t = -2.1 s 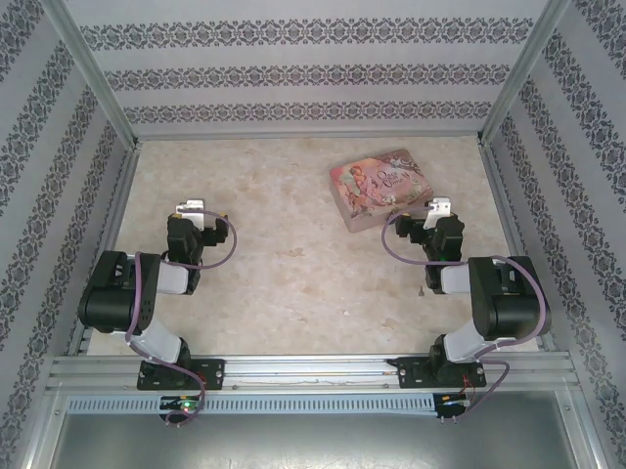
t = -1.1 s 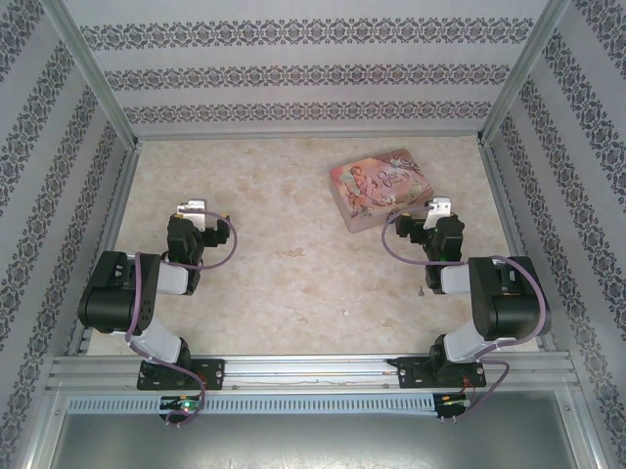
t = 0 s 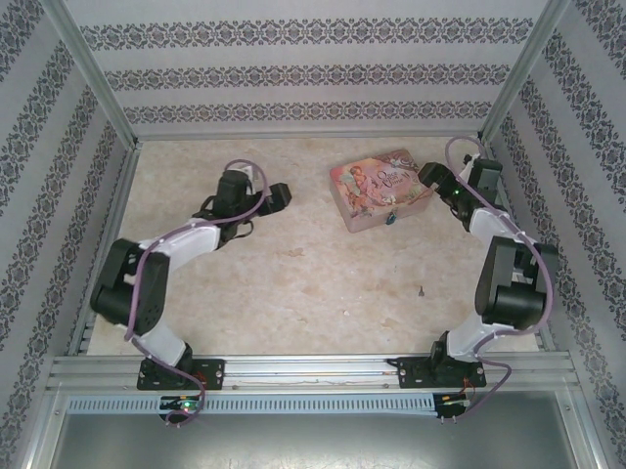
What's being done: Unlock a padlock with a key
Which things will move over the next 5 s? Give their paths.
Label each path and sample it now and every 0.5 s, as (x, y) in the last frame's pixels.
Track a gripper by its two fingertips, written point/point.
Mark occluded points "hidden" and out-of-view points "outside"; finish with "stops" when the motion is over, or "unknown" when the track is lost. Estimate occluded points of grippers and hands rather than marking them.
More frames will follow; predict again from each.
pink storybook box: (380, 190) (379, 190) (373, 193) (359, 199) (330, 213) (320, 215) stops
small blue padlock: (390, 218) (388, 218) (380, 221) (359, 229) (323, 241) (305, 243) stops
robot's left gripper: (263, 197)/(289, 189) (312, 195)/(334, 185) (331, 196)/(351, 185) (319, 197)/(340, 185) (294, 198)/(317, 187) (283, 196)/(305, 183) (254, 189)/(279, 177) (225, 207)/(255, 200) (215, 210)/(245, 203) stops
robot's right gripper: (427, 170)/(450, 187) (415, 167)/(435, 184) (401, 172)/(421, 188) (383, 194)/(404, 206) (350, 222)/(372, 231) (331, 234)/(357, 240) (365, 238)/(396, 247) (417, 277)/(438, 288) (418, 285)/(432, 290) (417, 289)/(427, 294) (420, 292)/(424, 294)

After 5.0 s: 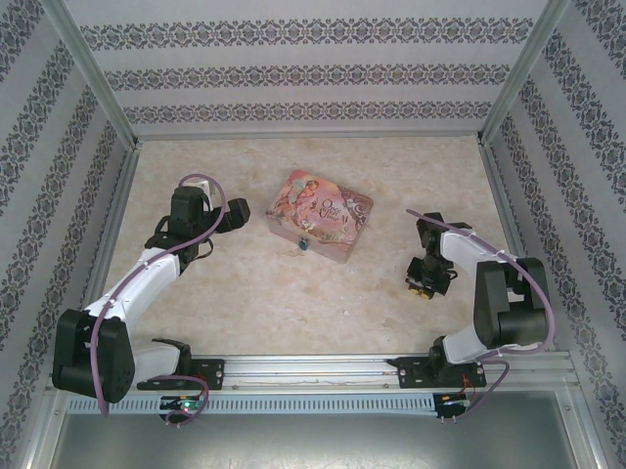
small metal key: (422, 291) hidden (367, 226) (357, 225) (350, 224) (349, 224) (349, 224) (346, 215) (339, 197) stops
robot's left gripper: (214, 210)/(245, 203) (216, 204)/(246, 196) (256, 197)/(273, 188) (315, 194)/(327, 194) (340, 206)/(350, 206) (348, 210)/(356, 209) (350, 211)/(355, 210) (353, 209)/(353, 209) (335, 186)/(335, 186) stops
robot's right gripper: (420, 292)/(424, 294) (416, 279)/(416, 279) (386, 234)/(386, 234) (357, 220)/(357, 220) (353, 221)/(353, 221) (352, 222)/(352, 222) (353, 221)/(353, 221) (354, 217)/(359, 219) (364, 196)/(372, 199) (339, 195)/(342, 195) (335, 196)/(337, 195)

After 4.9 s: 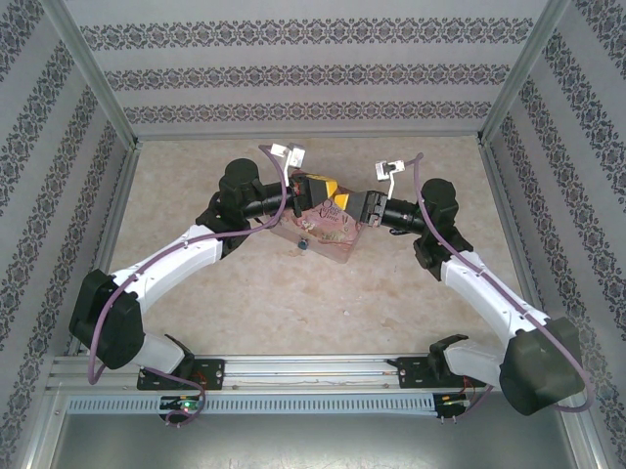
small metal key: (336, 193) (334, 195) (338, 202) (340, 214) (335, 223) (326, 226) stops
robot's left gripper: (337, 184)/(337, 184) (336, 183)/(336, 183) (322, 180)/(327, 185) (281, 201)/(294, 207) (268, 243)/(284, 246) (278, 248)/(293, 250) (289, 246)/(302, 247) (294, 242)/(307, 244) (299, 240)/(310, 241) (304, 242)/(314, 243) (308, 240)/(316, 241)
robot's right gripper: (336, 195)/(338, 195) (335, 196)/(336, 196) (343, 197)/(343, 197) (348, 218)/(348, 218) (338, 221)/(338, 221) (329, 226)/(329, 226) stops

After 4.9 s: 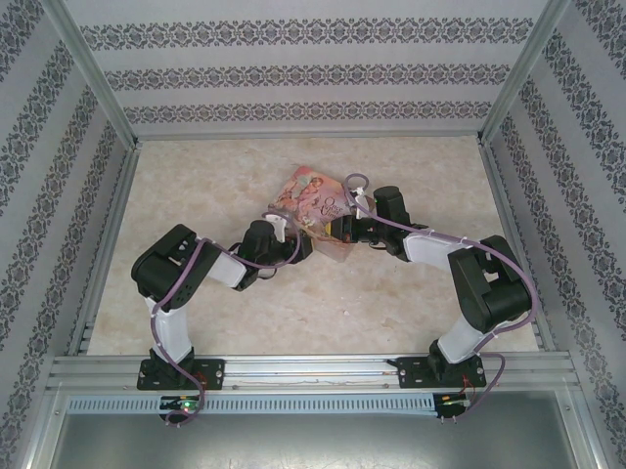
small metal key: (323, 229) (324, 229) (331, 225) (334, 253) (332, 260) (330, 256) (329, 249) (326, 244) stops
robot's right gripper: (327, 227)/(327, 227) (328, 226)/(328, 226) (333, 218)/(333, 218) (336, 255)/(336, 255) (332, 267)/(332, 267) (331, 263)/(331, 263) (329, 254)/(329, 254) (327, 249)/(327, 249) stops

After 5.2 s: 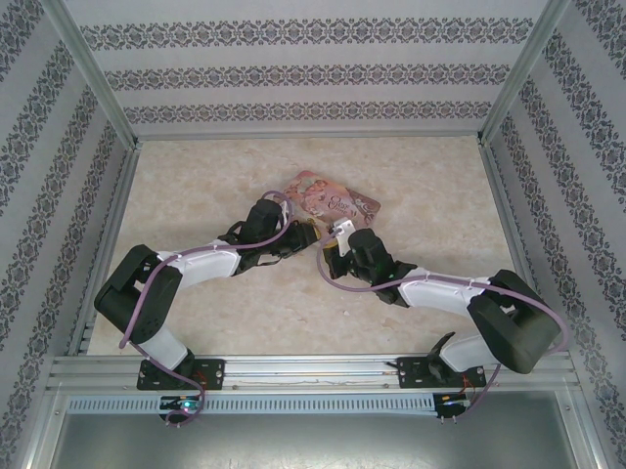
pink storybook box: (329, 214) (326, 211) (323, 209) (320, 207) (318, 206) (318, 204) (323, 203) stops
robot's left gripper: (317, 238)/(321, 235) (315, 236)/(319, 233) (316, 234)/(319, 232) (315, 233)/(319, 231) (316, 232)/(319, 230) (316, 233)/(320, 230) (319, 242)/(323, 240) (320, 245)/(327, 240) (300, 244)/(308, 237) (288, 247)/(295, 239) (295, 248)/(301, 239)

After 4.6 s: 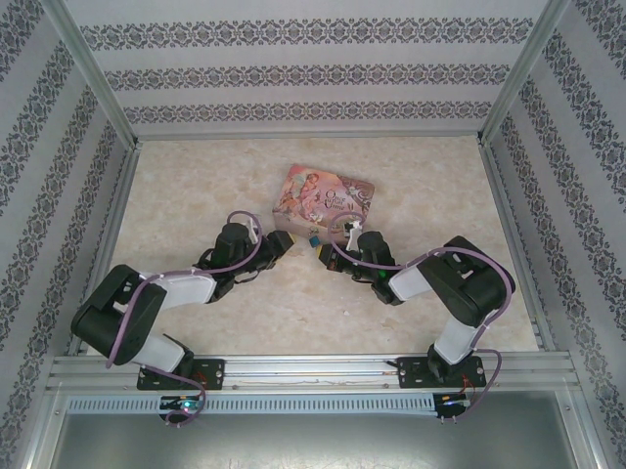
pink storybook box: (324, 203) (324, 203) (324, 203) (324, 203) (324, 203) (325, 203) (326, 203) (326, 204) (325, 209) (322, 217) (322, 218)
robot's left gripper: (290, 246)/(296, 238) (297, 248)/(302, 240) (303, 246)/(306, 236) (307, 240)/(310, 231) (312, 241)/(314, 232) (315, 240)/(316, 234) (316, 236)/(317, 232) (317, 236)/(317, 235) (316, 239)/(317, 238) (311, 248)/(312, 247) (313, 248)/(314, 247)
robot's right gripper: (319, 248)/(319, 248) (318, 246)/(318, 246) (318, 246)/(318, 246) (318, 246)/(318, 246) (318, 246)/(318, 246) (318, 246)/(318, 246) (318, 245)/(318, 245) (322, 248)/(325, 249) (342, 249)/(354, 245) (351, 260)/(380, 234) (343, 271)/(354, 249)

